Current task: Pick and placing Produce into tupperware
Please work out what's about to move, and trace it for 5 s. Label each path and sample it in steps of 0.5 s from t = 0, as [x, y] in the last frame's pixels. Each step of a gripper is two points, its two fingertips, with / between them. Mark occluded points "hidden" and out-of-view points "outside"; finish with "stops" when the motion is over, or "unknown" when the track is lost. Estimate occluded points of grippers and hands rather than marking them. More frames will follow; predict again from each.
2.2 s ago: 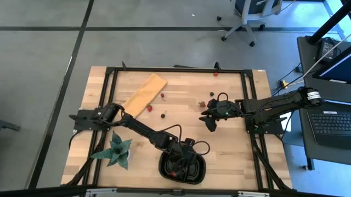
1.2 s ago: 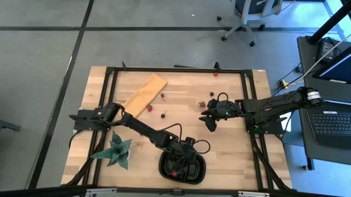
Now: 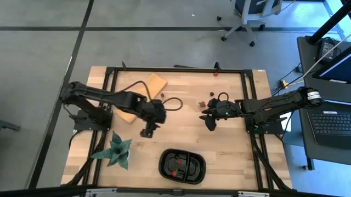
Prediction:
red cherry: [142, 134] [142, 134] [142, 134] [142, 134] [142, 134] hidden hidden hidden hidden hidden [174, 160]
robot's left gripper: [161, 120]/[159, 126] [148, 125]/[147, 130] [146, 130]/[145, 135] [145, 132]/[144, 137] [145, 129]/[144, 135] [144, 130]/[143, 135] [143, 131]/[142, 136] [143, 133]/[142, 135] [153, 134]/[153, 136] [176, 139]/[175, 142] [178, 158]/[177, 160]

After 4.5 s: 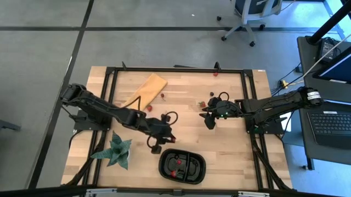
robot's left gripper: [176, 139]/[175, 142] [178, 158]/[177, 160] [175, 159]/[174, 162] [174, 159]/[173, 161] [174, 158]/[173, 161] [174, 158]/[173, 161] [176, 155]/[175, 161] [178, 144]/[176, 151] [167, 112]/[165, 119] [152, 102]/[151, 109] [149, 105]/[148, 111]
robot's right gripper: [199, 115]/[202, 110] [200, 115]/[202, 110] [200, 115]/[203, 111] [200, 115]/[203, 111] [200, 115]/[203, 111] [200, 115]/[203, 111] [200, 115]/[203, 111] [200, 115]/[203, 111] [200, 111]/[204, 107] [201, 110]/[204, 105] [202, 105]/[205, 100]

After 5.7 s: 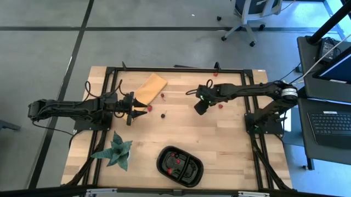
robot's right gripper: [201, 105]/[206, 101] [201, 106]/[205, 102] [199, 107]/[205, 100] [199, 107]/[206, 101] [200, 108]/[205, 103] [201, 107]/[204, 104] [200, 109]/[204, 106] [182, 115]/[185, 111] [173, 141]/[173, 135] [174, 161]/[173, 155] [176, 165]/[176, 159]

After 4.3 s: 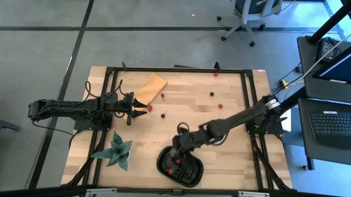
robot's left gripper: [148, 107]/[147, 112] [148, 107]/[148, 112] [148, 107]/[148, 112] [148, 107]/[148, 112] [148, 107]/[148, 112] [148, 107]/[148, 112] [148, 107]/[147, 113] [148, 107]/[148, 113] [158, 108]/[159, 113] [160, 105]/[162, 110] [161, 109]/[163, 114]
robot's right gripper: [174, 157]/[173, 150] [175, 164]/[175, 158] [178, 167]/[177, 161] [178, 168]/[178, 161] [179, 169]/[178, 162] [178, 168]/[177, 160] [174, 159]/[174, 148] [180, 127]/[182, 117] [195, 115]/[198, 105] [207, 113]/[209, 105] [208, 112]/[211, 105]

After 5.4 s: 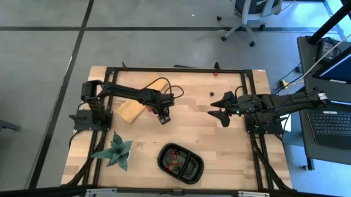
robot's left gripper: [162, 112]/[165, 116] [163, 113]/[166, 118] [163, 113]/[166, 118] [162, 112]/[165, 117] [162, 113]/[164, 116] [162, 117]/[164, 120] [175, 130]/[174, 134] [176, 149]/[175, 154] [173, 155]/[172, 159] stops
robot's right gripper: [208, 113]/[211, 105] [208, 113]/[211, 105] [208, 113]/[211, 105] [208, 113]/[211, 105] [208, 113]/[211, 105] [208, 113]/[211, 105] [208, 113]/[211, 106] [206, 121]/[208, 112] [204, 125]/[207, 116] stops

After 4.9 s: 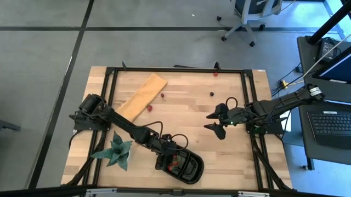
robot's left gripper: [173, 155]/[172, 160] [177, 155]/[176, 160] [176, 122]/[175, 128] [158, 93]/[159, 98] [149, 95]/[149, 99] [146, 96]/[147, 100] stops
robot's right gripper: [204, 127]/[207, 118] [205, 127]/[207, 118] [203, 118]/[208, 111] [216, 107]/[223, 103] [216, 106]/[225, 102] [216, 108]/[225, 104] [215, 107]/[223, 104] [215, 108]/[223, 105] [216, 110]/[223, 107] [218, 109]/[221, 108] [210, 109]/[212, 107]

